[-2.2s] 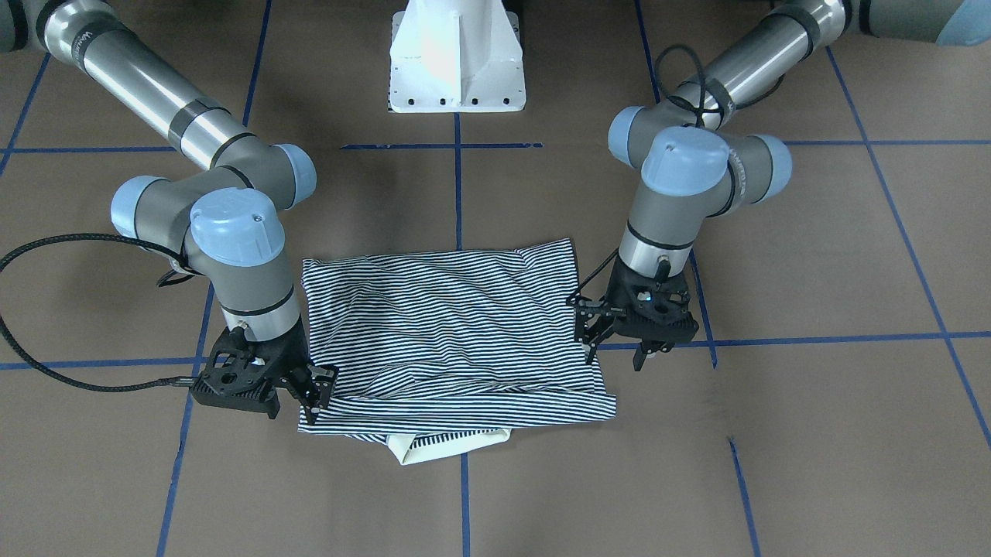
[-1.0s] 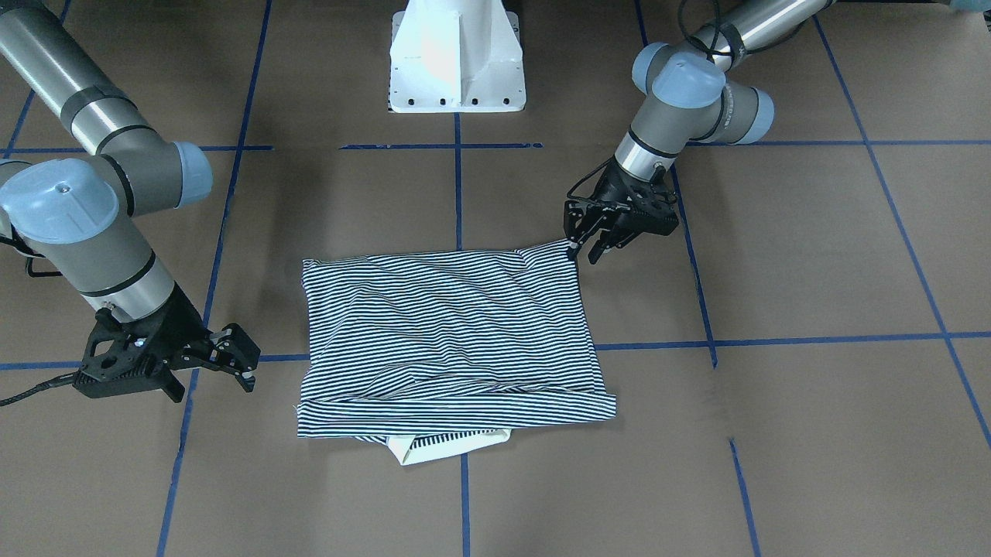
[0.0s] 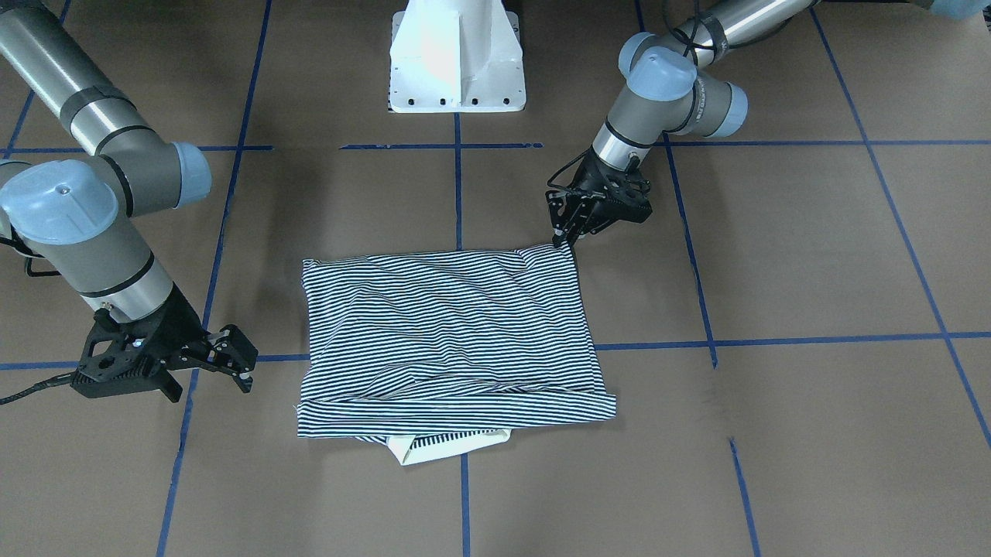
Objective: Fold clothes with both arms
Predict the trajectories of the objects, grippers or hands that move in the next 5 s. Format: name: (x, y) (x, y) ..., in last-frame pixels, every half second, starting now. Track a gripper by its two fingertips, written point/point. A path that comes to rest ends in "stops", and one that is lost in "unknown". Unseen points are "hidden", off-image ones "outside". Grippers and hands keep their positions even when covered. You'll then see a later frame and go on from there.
black-and-white striped shirt: (451, 345) (479, 355) (508, 365) (561, 392) (608, 419) stops
robot's left gripper: (567, 247)/(553, 244) (569, 251)/(568, 251) (645, 309)/(644, 309) (720, 426)/(719, 426) (786, 485)/(784, 484) (789, 461)/(735, 446) (794, 450)/(728, 431) (795, 448)/(729, 429) stops
robot's right gripper: (248, 389)/(183, 398) (248, 389)/(183, 398) (249, 389)/(185, 397) (251, 389)/(187, 397) (278, 384)/(215, 391) (391, 392)/(336, 388) (490, 404)/(448, 392) (492, 417)/(458, 405) (488, 418)/(456, 407) (500, 426)/(470, 415) (501, 429)/(476, 420)

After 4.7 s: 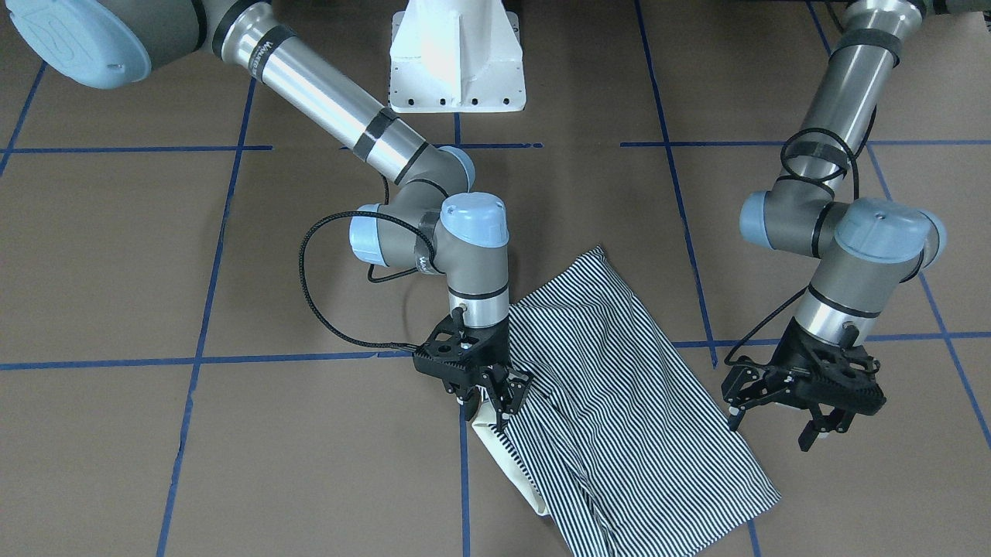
black-and-white striped shirt: (610, 421) (610, 421) (572, 404) (526, 382) (485, 360) (465, 345) stops
robot's left gripper: (798, 446)/(733, 428) (800, 444)/(735, 426) (798, 444)/(733, 425) (794, 443)/(729, 424) (790, 442)/(726, 422) (789, 442)/(724, 422) (789, 442)/(724, 422) (789, 441)/(724, 422) (774, 424)/(712, 401) (773, 400)/(713, 376) (772, 398)/(713, 375)
robot's right gripper: (503, 429)/(472, 418) (498, 426)/(486, 422) (476, 393)/(473, 392) (398, 338)/(396, 337) (362, 293)/(360, 293) (374, 282)/(350, 282) (399, 247)/(342, 251) (434, 227)/(388, 238) (424, 217)/(380, 236) (413, 215)/(382, 232) (403, 216)/(380, 230)

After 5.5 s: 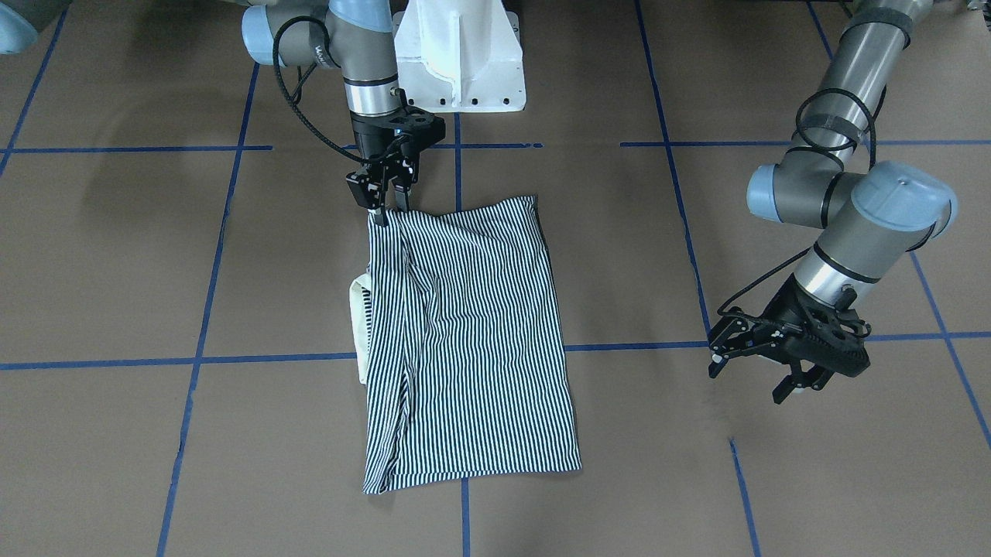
robot's right gripper: (403, 213)/(383, 226) (395, 221)/(382, 230) (381, 234)/(381, 234) (353, 234)/(353, 234) (349, 224)/(344, 226) (378, 214)/(338, 226) (394, 239)/(334, 254) (435, 349)/(379, 360) (430, 388)/(390, 396) (420, 390)/(383, 400) (412, 390)/(384, 397)

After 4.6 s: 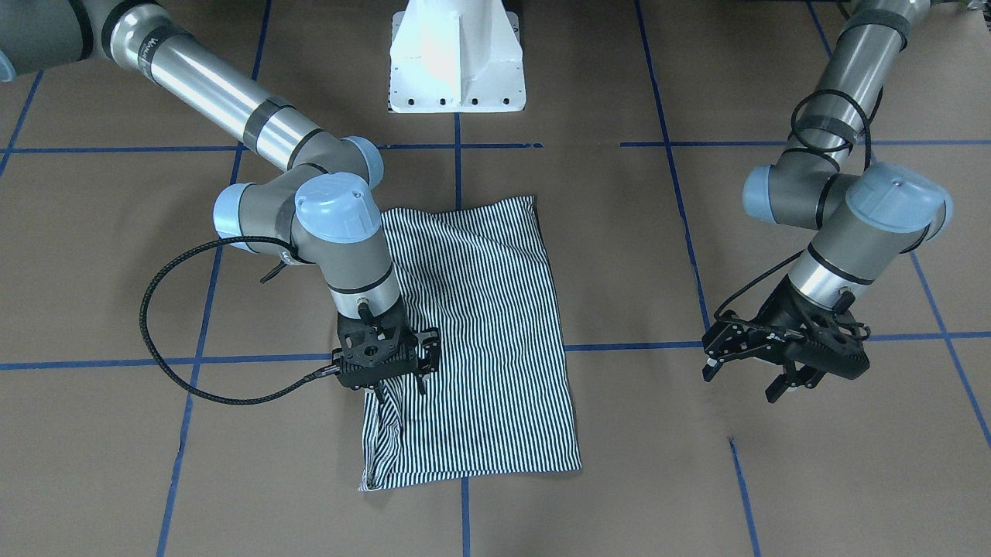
robot's left gripper: (766, 398)/(708, 378) (769, 397)/(711, 378) (770, 397)/(712, 378) (769, 397)/(711, 378) (769, 398)/(711, 379) (767, 398)/(709, 378) (758, 374)/(700, 353) (719, 264)/(666, 244) (624, 191)/(587, 182) (578, 195)/(561, 198) (553, 199)/(531, 203)
robot's right gripper: (419, 390)/(382, 400) (412, 390)/(385, 397) (393, 393)/(393, 393) (361, 390)/(361, 390) (356, 388)/(355, 389) (356, 385)/(310, 400) (329, 330)/(264, 351) (280, 263)/(221, 281) (253, 225)/(210, 242) (261, 219)/(221, 236) (266, 219)/(226, 236)

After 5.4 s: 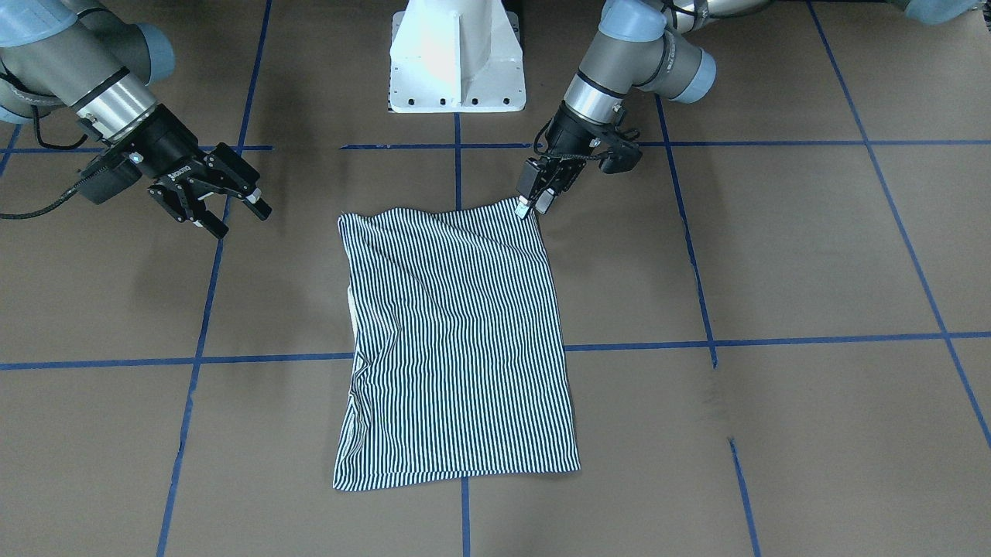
robot's right gripper: (268, 218)/(228, 236) (270, 218)/(230, 235) (273, 218)/(233, 236) (275, 218)/(234, 235) (275, 217)/(235, 235) (276, 217)/(235, 235) (276, 217)/(236, 235) (277, 218)/(236, 236) (322, 216)/(283, 226) (399, 206)/(358, 200) (417, 222)/(376, 206)

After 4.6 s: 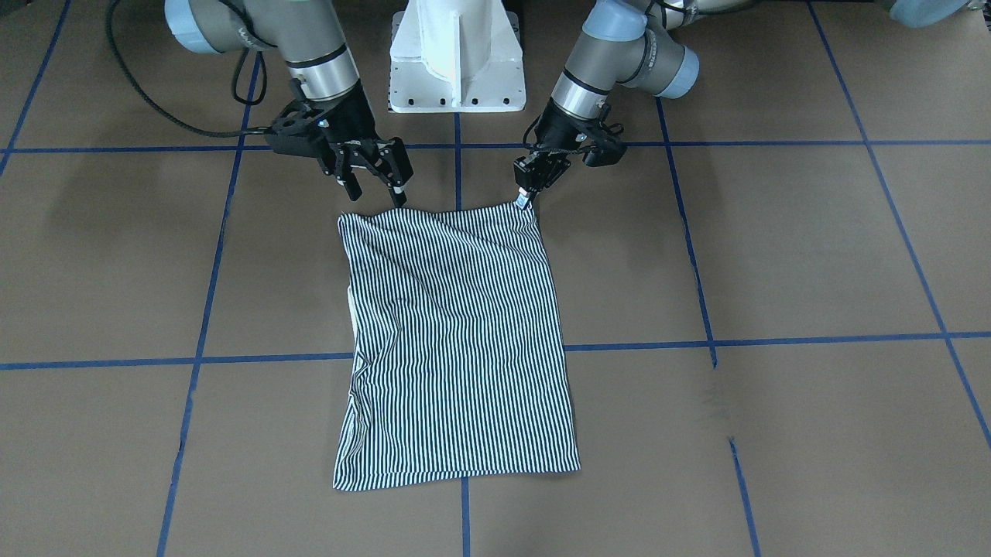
robot's right gripper: (403, 205)/(361, 198) (417, 226)/(377, 209) (400, 238)/(371, 221) (394, 246)/(366, 227) (395, 245)/(368, 227) (395, 243)/(368, 225) (395, 240)/(371, 224) (394, 237)/(373, 223) (394, 236)/(373, 222) (389, 234)/(379, 228) (388, 231)/(386, 230)

